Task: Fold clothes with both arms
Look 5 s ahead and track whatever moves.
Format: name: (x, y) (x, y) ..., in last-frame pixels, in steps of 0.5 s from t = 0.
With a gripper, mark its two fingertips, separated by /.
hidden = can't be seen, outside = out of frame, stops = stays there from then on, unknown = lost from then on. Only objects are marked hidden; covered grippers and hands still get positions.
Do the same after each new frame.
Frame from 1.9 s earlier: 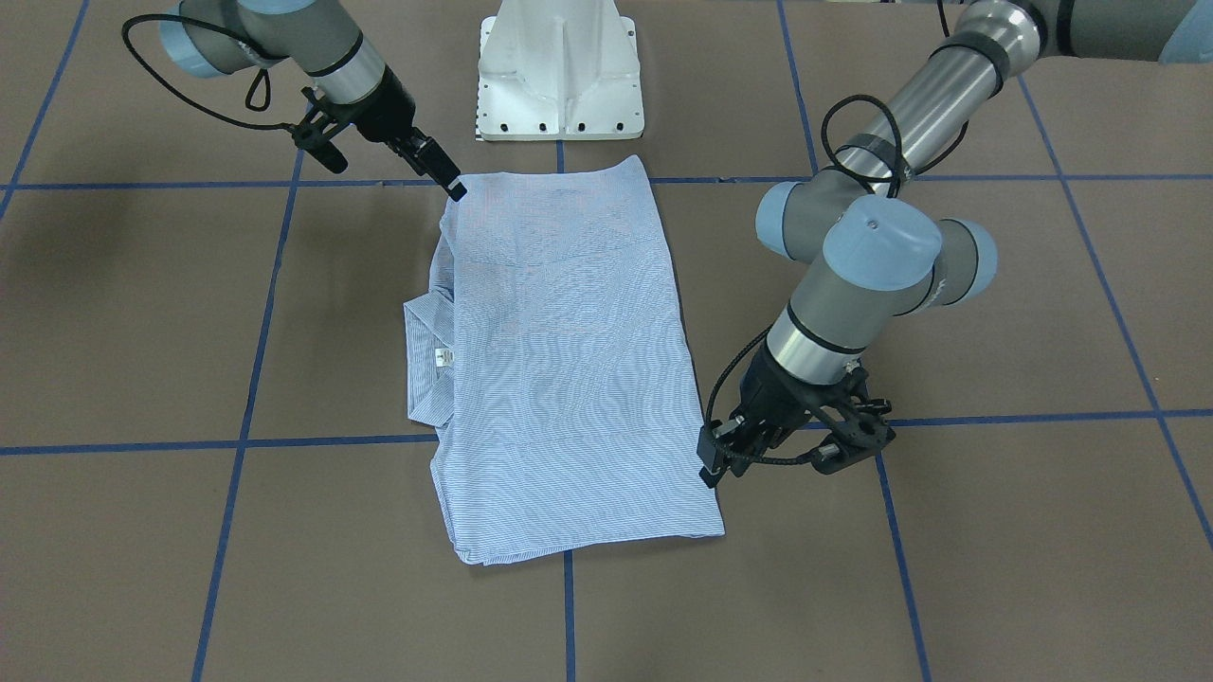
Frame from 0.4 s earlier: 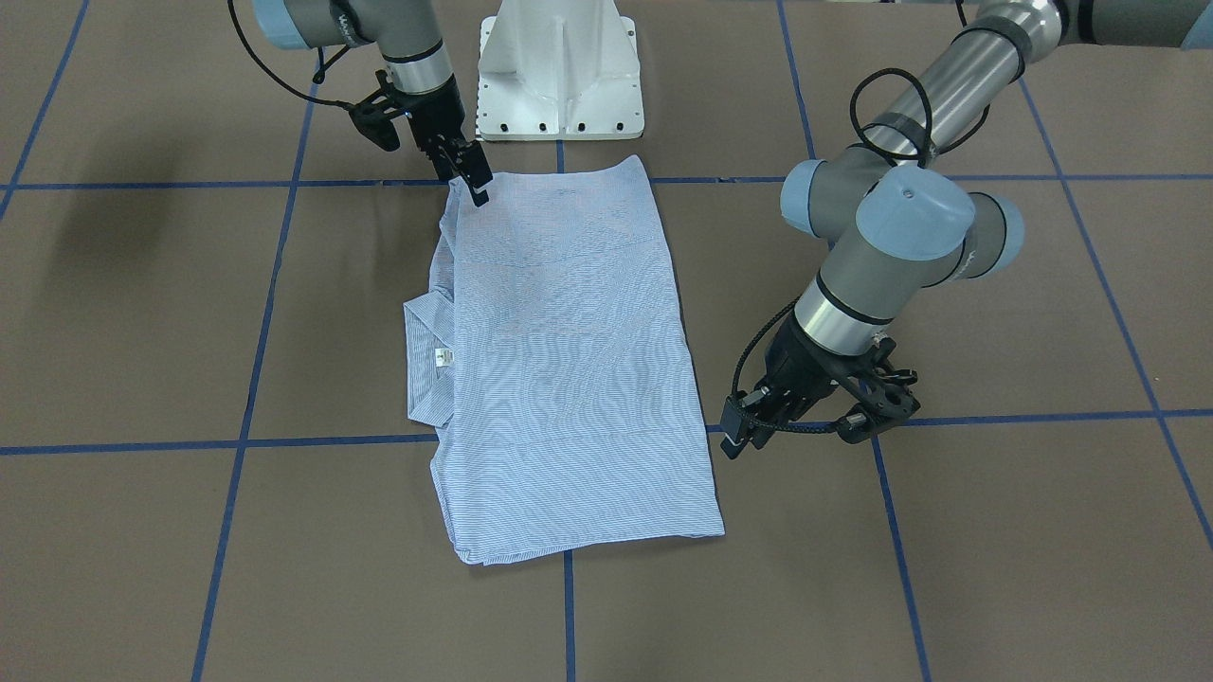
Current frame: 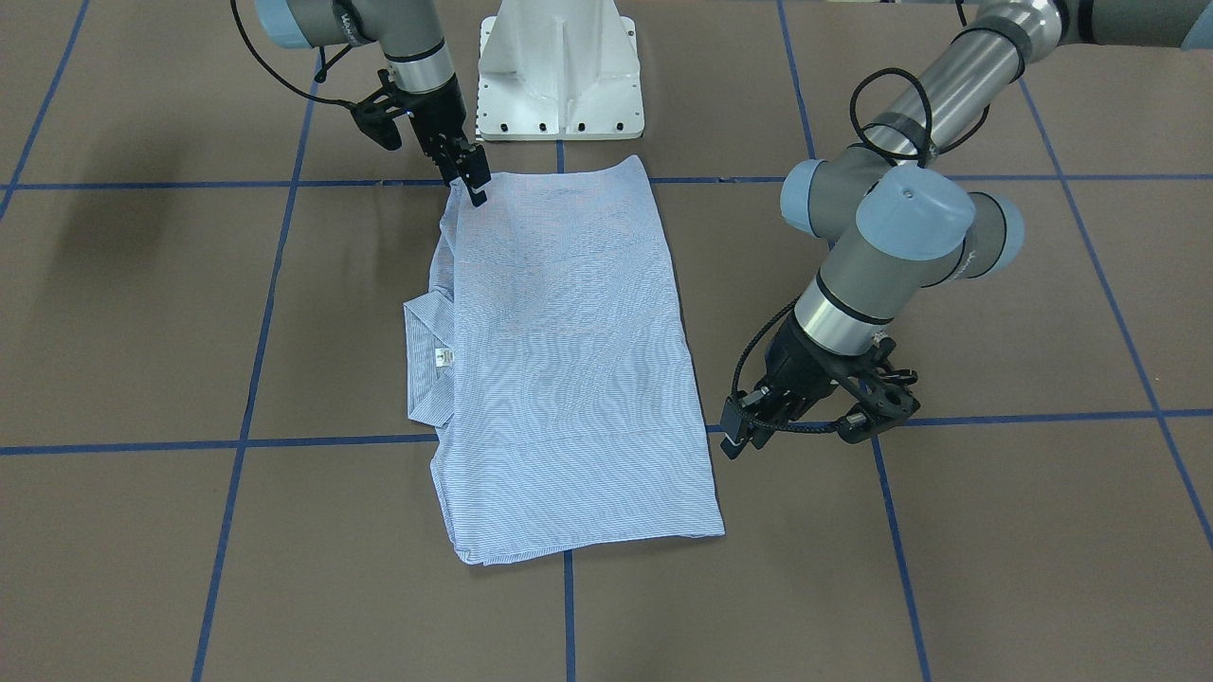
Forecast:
light blue striped shirt: (563, 368) (563, 368) (563, 366) (563, 366) (563, 366) (563, 366) (563, 366) (563, 366) (563, 350) (564, 331) (565, 311)
robot's left gripper: (752, 446)/(727, 455) (752, 446)/(727, 455) (749, 383)/(727, 391) (690, 239)/(670, 245) (664, 186)/(646, 193) (655, 176)/(637, 183) (649, 171)/(633, 177) (642, 174)/(629, 179) (635, 175)/(634, 175) (631, 128)/(631, 128) (645, 112)/(644, 113)
robot's right gripper: (481, 207)/(452, 187) (470, 200)/(468, 199) (469, 191)/(468, 191) (469, 187)/(468, 186) (469, 186)/(468, 185) (469, 185)/(468, 185) (470, 184)/(469, 184) (471, 182)/(470, 182) (470, 182)/(469, 181) (465, 149)/(464, 149) (441, 134)/(440, 134)

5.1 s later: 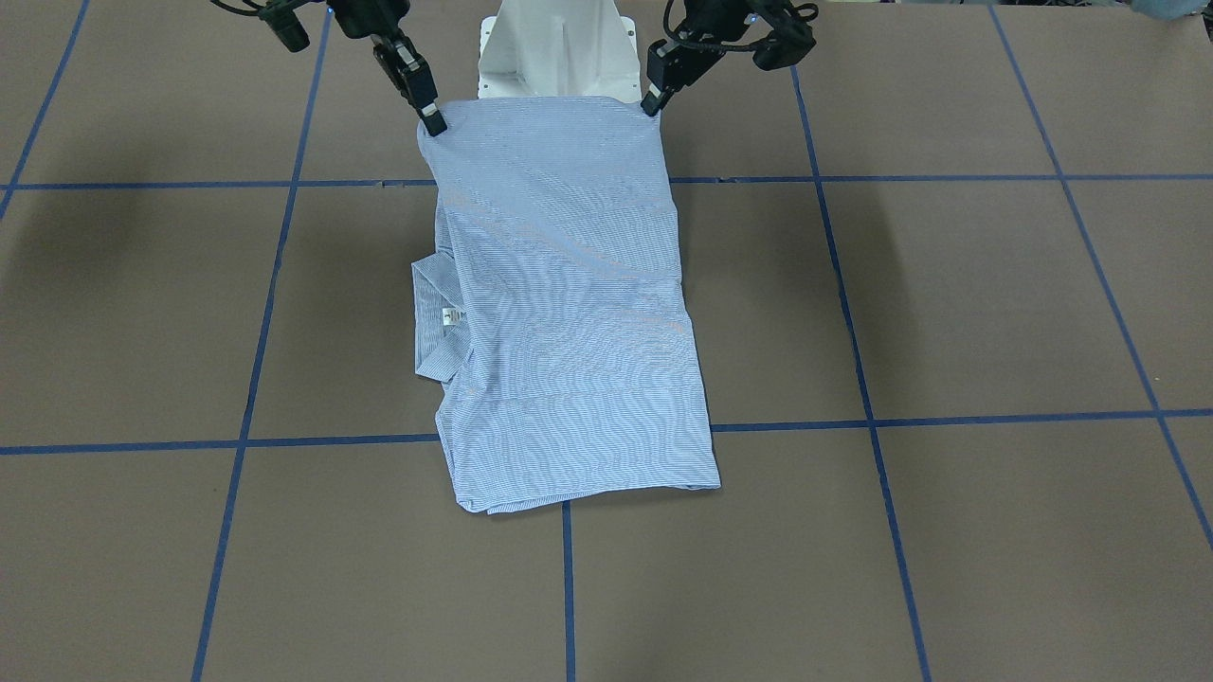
light blue striped shirt: (565, 309) (569, 332) (570, 354) (571, 371) (572, 383) (573, 395) (575, 406) stops
robot's left gripper: (649, 118)/(649, 119) (677, 183)/(676, 183) (675, 191)/(675, 191) (704, 274)/(703, 275) (707, 345)/(707, 345) (698, 439)/(698, 439) (719, 507)/(706, 515) (773, 495)/(725, 525) (852, 482)/(802, 505) (887, 473)/(839, 494) (895, 468)/(849, 489)
robot's right gripper: (440, 141)/(440, 141) (440, 229)/(439, 228) (433, 223)/(432, 222) (436, 301)/(435, 300) (454, 366)/(453, 365) (453, 444)/(452, 443) (463, 518)/(453, 501) (457, 549)/(420, 498) (510, 488)/(465, 448) (513, 447)/(464, 418) (493, 448)/(446, 423)

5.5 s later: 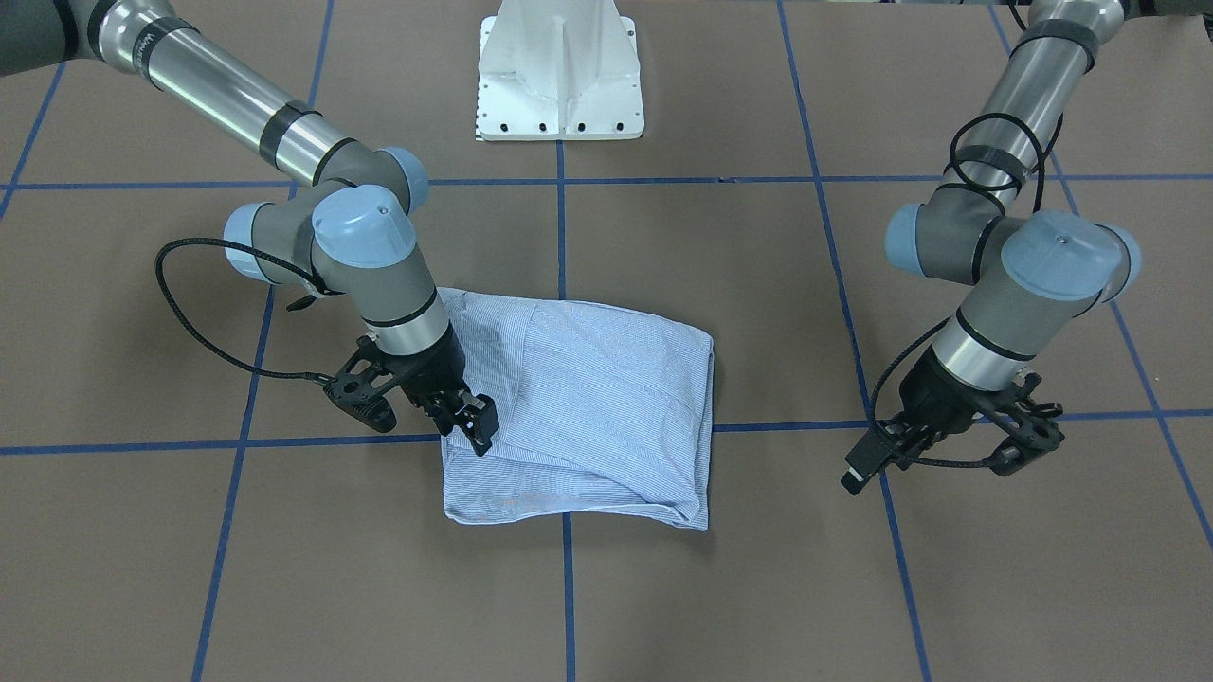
light blue striped shirt: (574, 409) (572, 409) (572, 408) (571, 408) (570, 407) (570, 407) (570, 410) (570, 423) (570, 435) (569, 446) (563, 452)
robot's right gripper: (484, 453)/(450, 434) (462, 444)/(460, 444) (453, 437)/(452, 437) (465, 439)/(451, 433) (463, 442)/(445, 434) (454, 447)/(442, 441) (450, 443)/(449, 443) (451, 466)/(450, 465) (449, 506)/(448, 506) (461, 540)/(460, 540) (445, 573)/(431, 564)

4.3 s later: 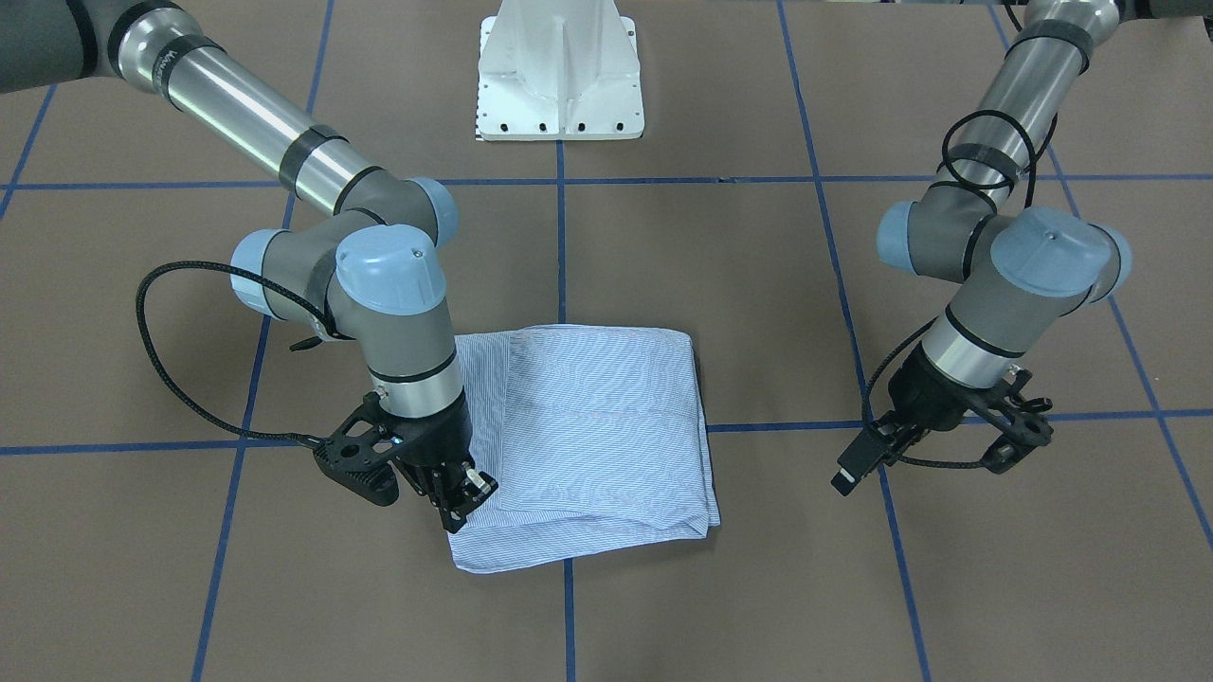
robot's left gripper: (882, 464)/(840, 489) (881, 462)/(840, 488) (882, 462)/(840, 487) (893, 449)/(844, 465) (975, 422)/(911, 412) (1160, 388)/(1085, 363) outside/(1199, 318) outside outside outside outside
robot's right gripper: (456, 529)/(455, 528) (452, 559)/(451, 558) (428, 600)/(388, 572) (345, 575)/(287, 540) (168, 506)/(109, 479) outside outside outside outside outside outside

